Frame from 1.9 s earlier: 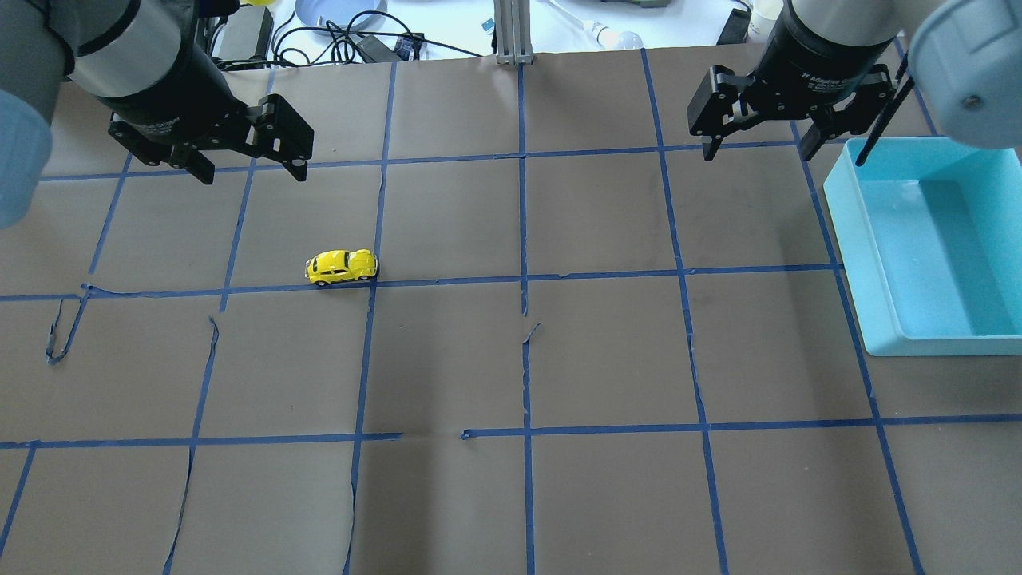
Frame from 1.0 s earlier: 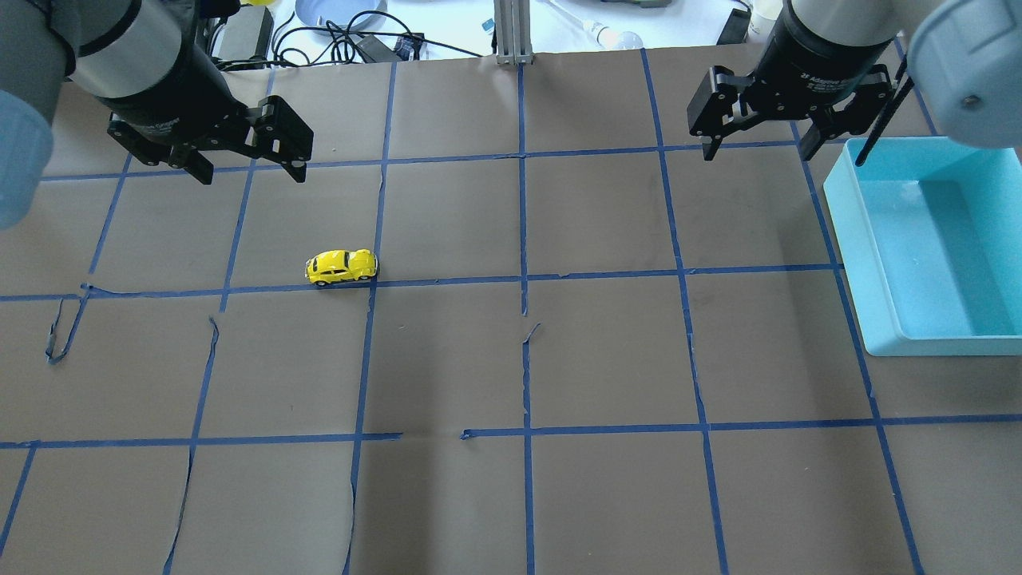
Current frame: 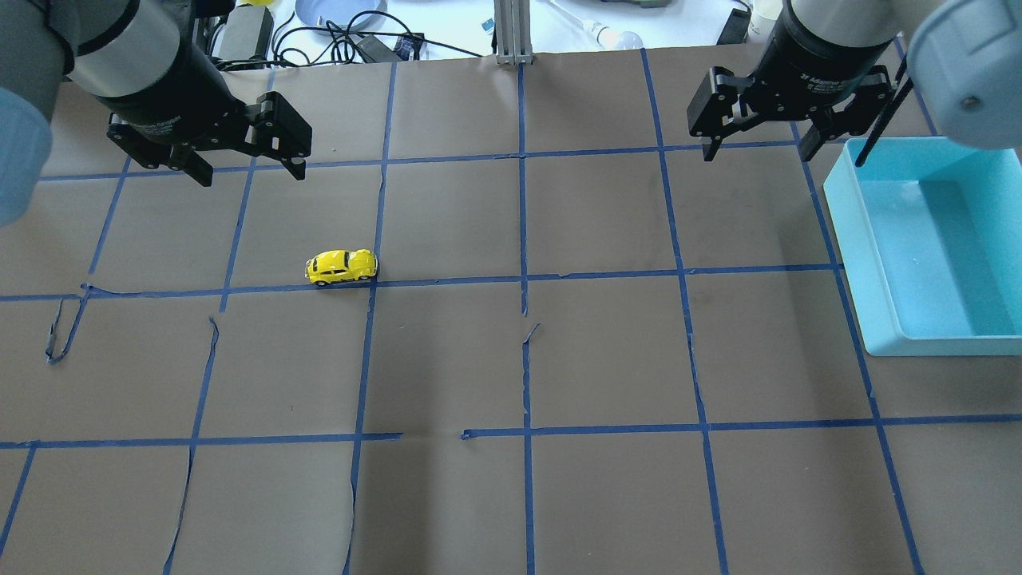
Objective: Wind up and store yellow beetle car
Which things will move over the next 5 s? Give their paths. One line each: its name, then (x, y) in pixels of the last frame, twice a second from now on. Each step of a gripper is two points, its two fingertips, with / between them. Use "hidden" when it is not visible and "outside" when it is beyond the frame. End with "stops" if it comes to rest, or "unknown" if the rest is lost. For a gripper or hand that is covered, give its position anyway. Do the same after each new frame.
robot's left gripper: (214, 176)/(299, 169) (215, 176)/(299, 170) (215, 177)/(300, 171) (215, 178)/(299, 171) (215, 178)/(299, 171) (215, 178)/(300, 171) (216, 178)/(300, 171) (215, 177)/(300, 170) (210, 198)/(287, 206) (245, 230)/(298, 257) (289, 223)/(310, 268)

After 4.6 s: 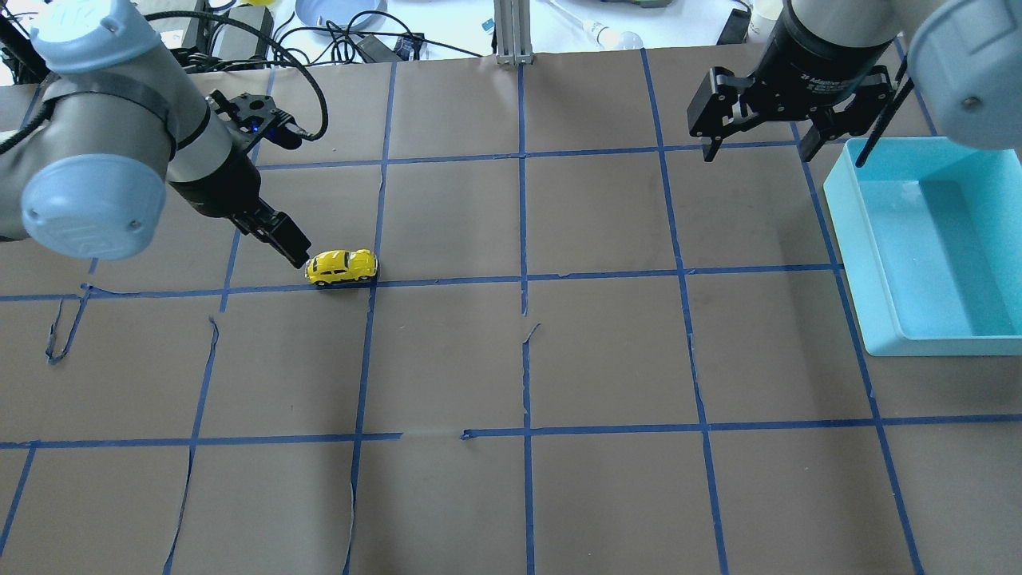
yellow toy beetle car: (342, 267) (342, 267) (342, 267) (342, 267) (342, 267) (342, 267) (341, 267) (338, 268) (335, 268) (313, 268) (297, 269)
robot's left gripper: (252, 229)/(301, 259) (295, 223)/(310, 269) (324, 216)/(319, 262) (339, 221)/(332, 263) (340, 230)/(334, 275) (341, 237)/(337, 278) (341, 243)/(339, 284) (340, 247)/(338, 282) (336, 255)/(334, 276) (313, 254)/(312, 275) (287, 255)/(284, 277)

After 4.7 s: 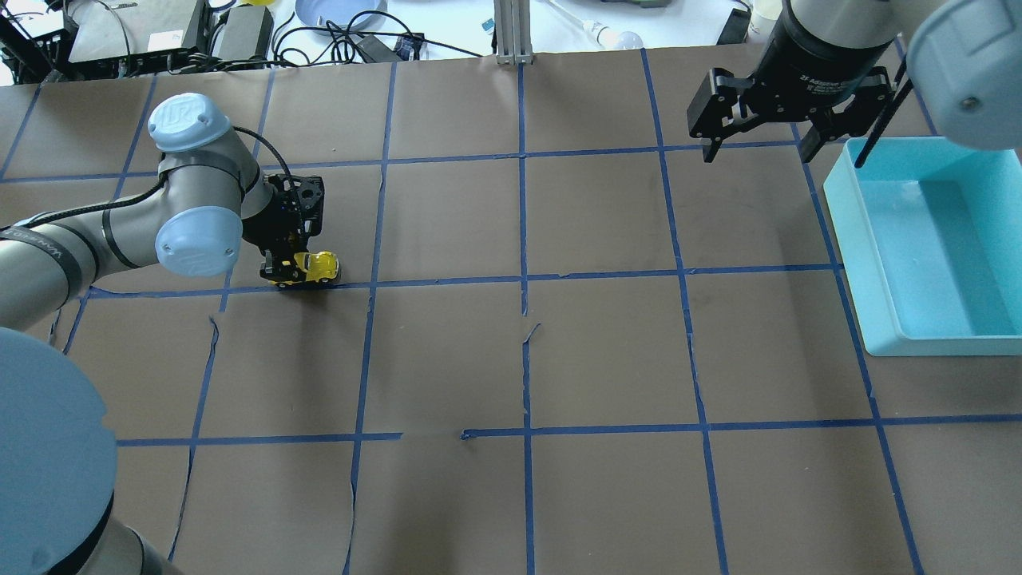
yellow toy beetle car: (303, 268) (293, 269) (282, 270) (272, 271) (253, 273) (264, 273) (382, 271) (500, 270) (599, 268) (620, 268) (620, 268)
robot's left gripper: (302, 254)/(300, 276) (281, 256)/(278, 277) (280, 257)/(276, 278) (273, 257)/(268, 279) (251, 260)/(245, 281) (245, 248)/(235, 289) (246, 239)/(235, 286) (274, 202)/(276, 249) (301, 154)/(339, 193) (293, 148)/(364, 158) (259, 165)/(341, 159)
robot's right gripper: (710, 154)/(799, 155) (710, 154)/(799, 155) (710, 154)/(799, 155) (710, 154)/(799, 155) (710, 154)/(799, 155) (710, 154)/(799, 155) (710, 154)/(799, 155) (710, 154)/(799, 155) (709, 155)/(798, 155) (704, 164)/(792, 164) (645, 207)/(719, 195)

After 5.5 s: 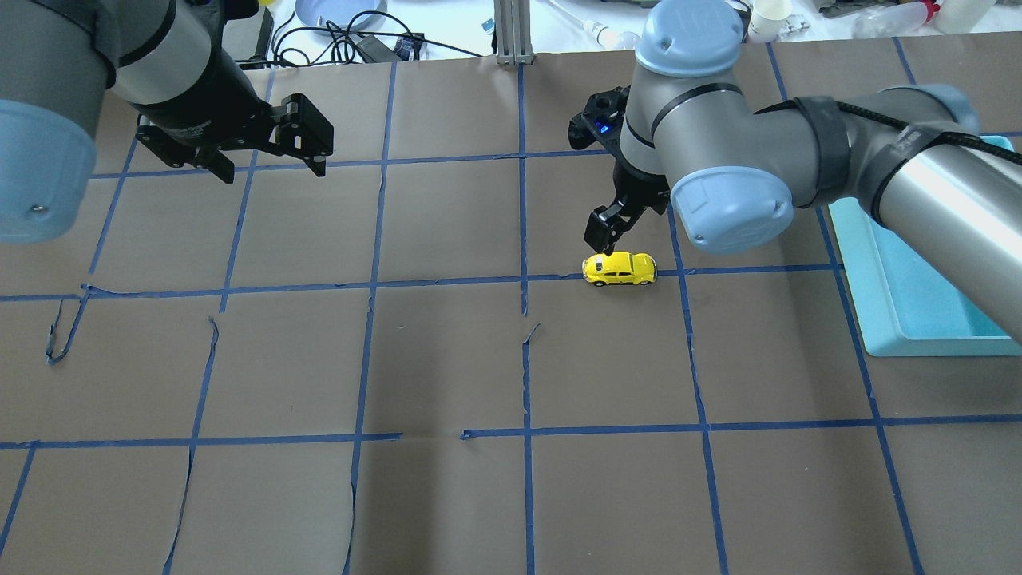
yellow toy beetle car: (620, 268) (620, 268) (620, 268) (620, 267) (620, 266) (639, 249) (704, 194) (779, 164) (872, 180) (951, 199) (929, 239)
robot's left gripper: (237, 173)/(319, 166) (213, 165)/(297, 159) (187, 159)/(273, 153) (183, 154)/(269, 147) (177, 140)/(264, 133) (177, 141)/(264, 134) (177, 143)/(264, 136) stops
robot's right gripper: (607, 246)/(656, 209) (605, 259)/(630, 211) (614, 270)/(618, 218) (616, 284)/(615, 234) (616, 282)/(615, 244) (621, 267)/(619, 243) (673, 208)/(674, 183) (780, 159)/(781, 132) (916, 167)/(913, 140) (954, 208)/(948, 183) (933, 250)/(927, 225)

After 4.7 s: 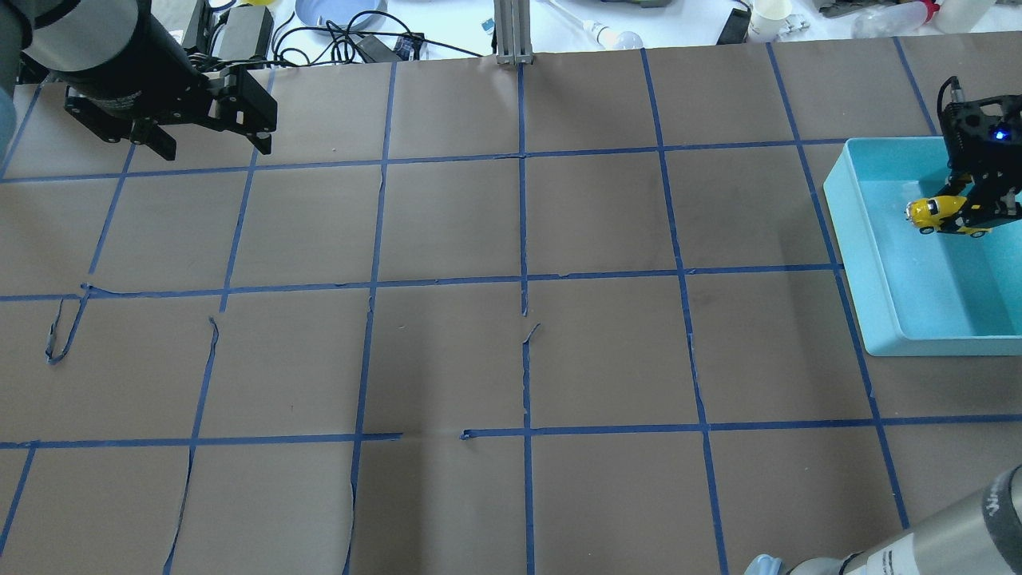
yellow toy beetle car: (947, 216) (921, 250) (916, 257) stops
robot's right gripper: (949, 225)/(943, 200) (924, 261)/(918, 236) (918, 268)/(911, 244) (930, 266)/(922, 233) (973, 233)/(962, 175) outside/(1019, 114) outside (856, 137)/(884, 71) (754, 147)/(816, 98) (721, 141)/(806, 118) (719, 122)/(807, 105)

